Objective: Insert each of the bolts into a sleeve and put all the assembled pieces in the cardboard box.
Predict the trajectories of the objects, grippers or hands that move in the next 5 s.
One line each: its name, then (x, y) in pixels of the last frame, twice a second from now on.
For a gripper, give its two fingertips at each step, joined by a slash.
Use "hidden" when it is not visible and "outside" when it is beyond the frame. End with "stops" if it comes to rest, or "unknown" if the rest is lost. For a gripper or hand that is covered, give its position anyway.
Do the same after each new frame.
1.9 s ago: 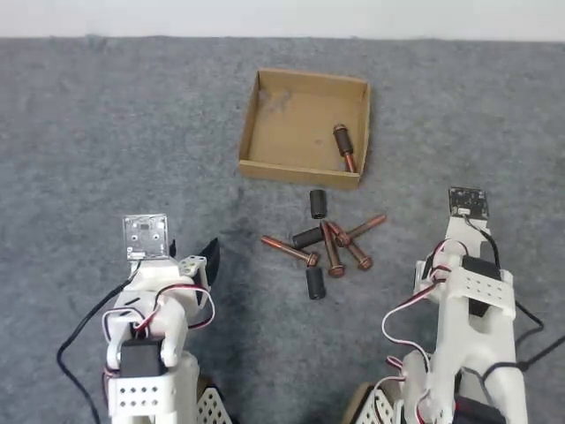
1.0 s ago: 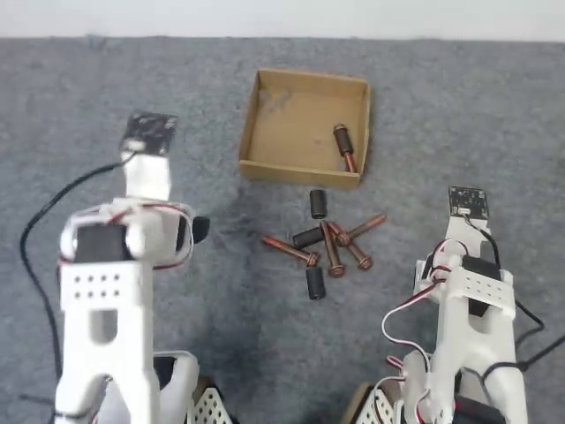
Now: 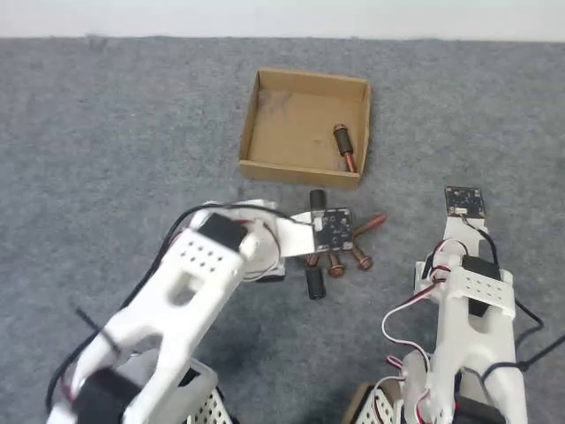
copper bolt: (290, 251) hidden hidden hidden hidden (290, 253) (277, 247) (273, 239) (270, 232) (242, 229) (192, 231)
left gripper: (269, 238)/(272, 277) (278, 239)/(281, 278) (286, 240)/(290, 278) (295, 241)/(298, 278) (290, 239)/(301, 268) (284, 238)/(305, 258) (280, 228)/(299, 247) (278, 222)/(292, 234) (272, 217)/(284, 225) (240, 214)/(253, 219) (185, 217)/(198, 217)

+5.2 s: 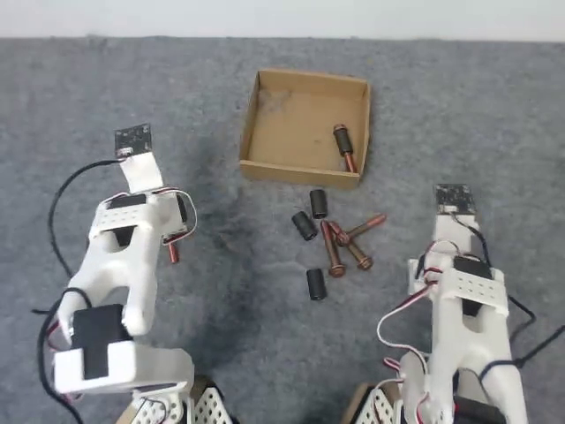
copper bolt: (169, 233) (169, 233) (170, 232) (171, 230) (171, 230) (171, 230) (180, 210) (229, 154) (266, 144) (285, 159) (296, 173)
black sleeve: hidden (411, 192) (367, 183) (322, 174) (300, 188) (301, 205) (301, 211) stops
left gripper: (161, 220)/(174, 217) (161, 220)/(174, 217) (161, 218)/(175, 216) (162, 217)/(175, 214) (162, 216)/(176, 214) (162, 216)/(176, 214) (171, 195)/(185, 193) (219, 141)/(235, 141) (257, 132)/(273, 135) (276, 148)/(292, 152) (287, 163)/(304, 167)
right gripper: (425, 259)/(442, 260) (403, 195)/(421, 193) (358, 186)/(377, 183) (313, 178)/(332, 173) (291, 192)/(310, 186) (292, 208)/(311, 203) (291, 215)/(311, 209) stops

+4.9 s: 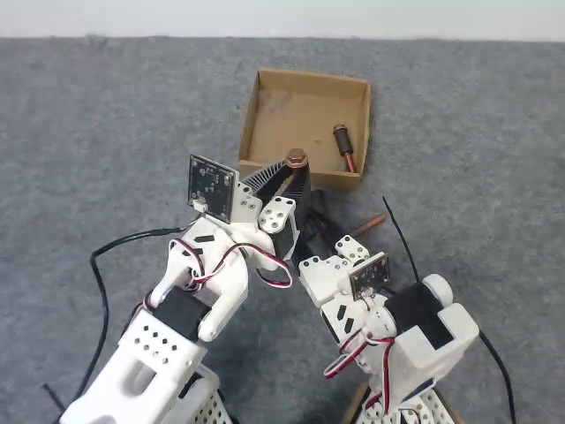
copper bolt: (297, 174) (294, 170) (292, 168) (293, 170) (294, 170) (298, 176) (298, 195) (298, 207) (297, 209) stops
left gripper: (288, 163)/(305, 168) (285, 160)/(302, 163) (284, 157)/(300, 160) (284, 159)/(301, 163) (285, 160)/(302, 163) (290, 166)/(305, 170) (290, 185)/(306, 190) (290, 197)/(308, 204) (289, 198)/(311, 207) (287, 199)/(314, 210) (288, 206)/(316, 216)

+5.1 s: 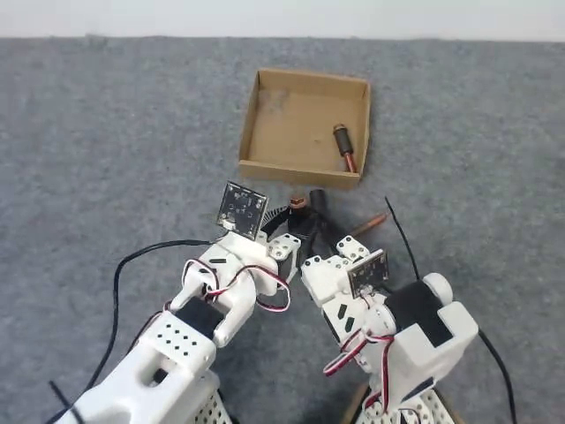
copper bolt: (298, 214) (299, 214) (299, 216) (299, 217) (300, 216) (310, 207) (325, 177) (321, 136) (311, 109) (316, 122) (320, 132)
black sleeve: (299, 214) (299, 214) (299, 215) (299, 216) (300, 216) (310, 206) (325, 175) (321, 132) (310, 102) (314, 116) (318, 126)
left gripper: (289, 208)/(316, 217) (290, 201)/(316, 215) (245, 184)/(274, 191) (201, 181)/(228, 184) (161, 200)/(175, 199) (151, 219)/(159, 215) (177, 230)/(185, 228) (183, 231)/(191, 231) stops
right gripper: (290, 216)/(310, 211) (290, 217)/(310, 212) (289, 218)/(309, 213) (289, 218)/(309, 213) (291, 218)/(310, 212) (301, 207)/(320, 203) (315, 175)/(336, 171) (310, 133)/(331, 130) (300, 108)/(320, 103) (305, 121)/(324, 116) (310, 134)/(328, 128)

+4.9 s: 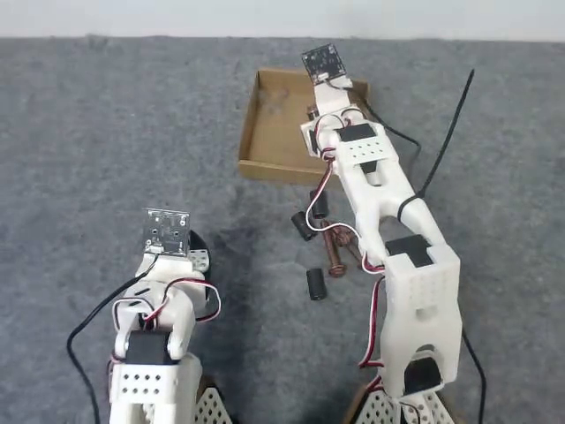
copper bolt: (320, 132) hidden hidden (328, 150) hidden hidden hidden hidden hidden (328, 150) (328, 150)
black sleeve: (318, 126) hidden hidden (328, 147) hidden hidden hidden hidden hidden (328, 147) (328, 147)
right gripper: (310, 132)/(328, 126) (312, 141)/(334, 135) (323, 140)/(346, 134) (323, 175)/(347, 169) (320, 191)/(344, 185) (315, 195)/(340, 188) (310, 199)/(335, 191) (308, 203)/(331, 196) (312, 204)/(329, 199) (352, 206)/(370, 203) (419, 256)/(437, 257)

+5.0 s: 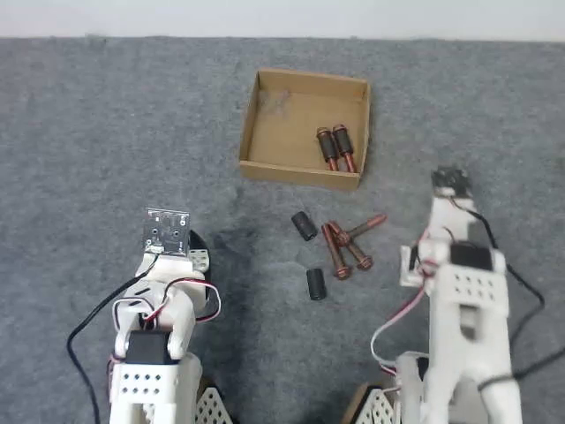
copper bolt: (361, 230) (361, 230) (361, 230) (361, 230) (361, 230) (358, 224) (354, 217) (352, 214) (353, 213) stops
left gripper: (183, 231)/(191, 231) (185, 229)/(192, 227) (204, 204)/(212, 202) (276, 231)/(285, 230) (324, 245)/(332, 244) (325, 237)/(334, 235) (319, 226)/(328, 224) (320, 226)/(333, 223) (331, 229)/(345, 224) (334, 225)/(349, 219) (333, 220)/(347, 213)
right gripper: (419, 256)/(437, 257) (442, 284)/(460, 288) stops

